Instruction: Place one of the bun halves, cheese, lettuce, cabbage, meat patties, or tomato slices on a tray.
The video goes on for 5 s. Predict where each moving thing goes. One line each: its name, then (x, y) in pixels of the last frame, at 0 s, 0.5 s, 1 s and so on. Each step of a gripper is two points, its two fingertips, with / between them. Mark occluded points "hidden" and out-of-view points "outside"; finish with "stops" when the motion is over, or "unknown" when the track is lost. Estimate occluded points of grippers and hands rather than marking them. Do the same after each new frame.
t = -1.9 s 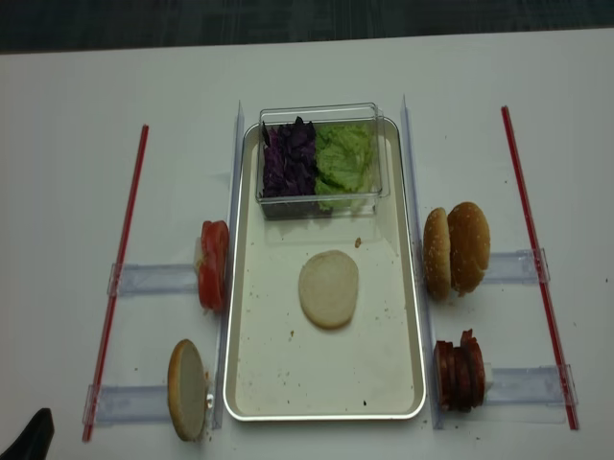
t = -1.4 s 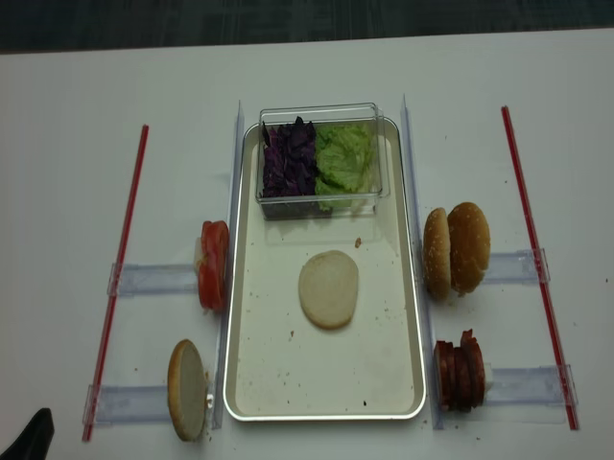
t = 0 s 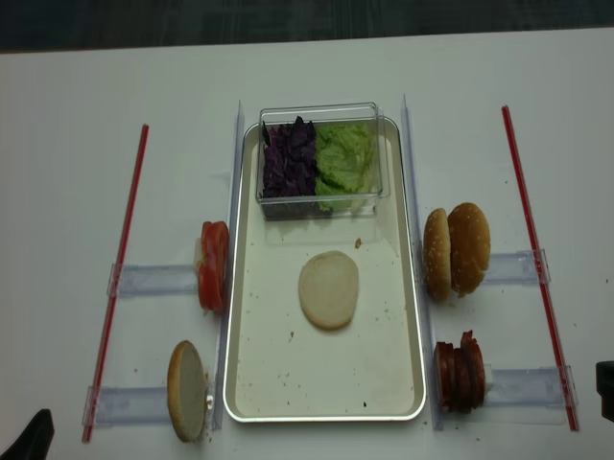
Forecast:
right gripper: (606, 417)/(612, 414) (598, 381)/(612, 377) (578, 328)/(612, 324) (548, 229)/(607, 226) (528, 161)/(587, 161) (489, 142)/(545, 141) (442, 134)/(497, 131) (396, 126)/(449, 121) (360, 140)/(410, 135) (324, 156)/(371, 149) (325, 157)/(368, 150)

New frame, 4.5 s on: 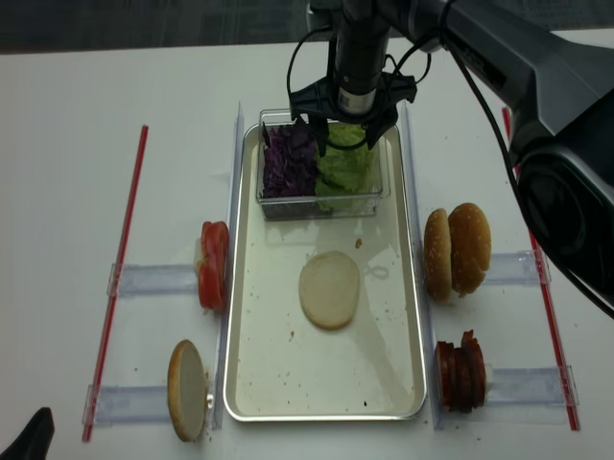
green lettuce leaf: (343, 158) (343, 158) (343, 159) (343, 160) (343, 160) (343, 161) (342, 156) (335, 133) (327, 111) (320, 114) (317, 181)
right gripper: (322, 156)/(369, 149) (325, 157)/(368, 150) (329, 160)/(367, 153) (336, 168)/(367, 161) (341, 166)/(363, 161) (346, 164)/(359, 161) (347, 156)/(354, 154) (342, 129)/(348, 127) (337, 104)/(344, 102) (330, 106)/(337, 104) (324, 174)/(331, 172)

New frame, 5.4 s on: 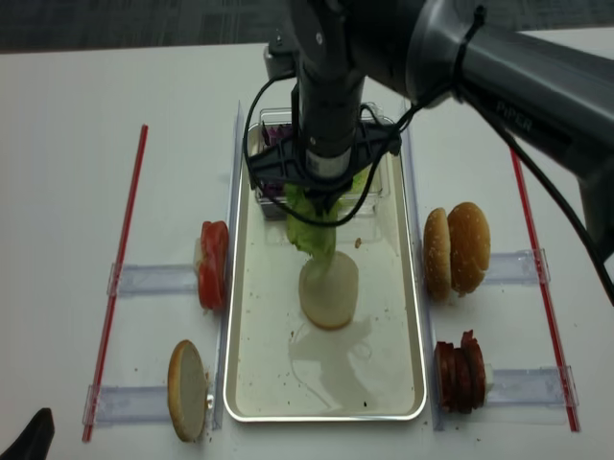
green lettuce leaf: (313, 225) (322, 269) (324, 285) stops
right gripper: (319, 217)/(326, 215) (329, 256)/(336, 255) (330, 271)/(337, 270) (332, 274)/(339, 272) (320, 273)/(346, 264) (304, 272)/(354, 254) (296, 260)/(358, 241) (317, 175)/(382, 159) (431, 101)/(493, 99) (501, 86)/(564, 88) (519, 168)/(578, 168)

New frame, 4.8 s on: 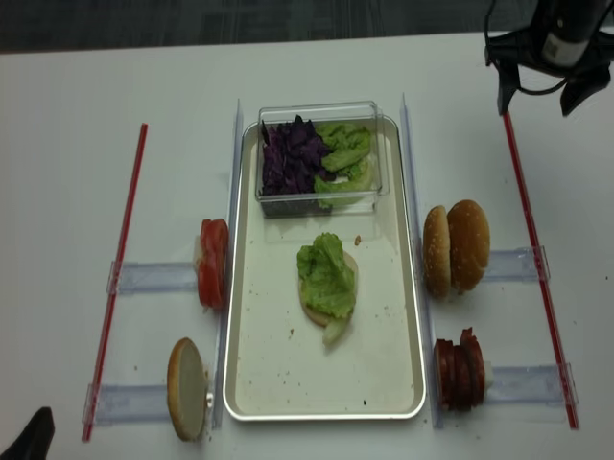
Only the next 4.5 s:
right gripper: (502, 115)/(565, 116) (545, 247)/(597, 246) (579, 354)/(612, 353) (602, 399)/(612, 397) (612, 404)/(612, 402) outside outside outside outside outside

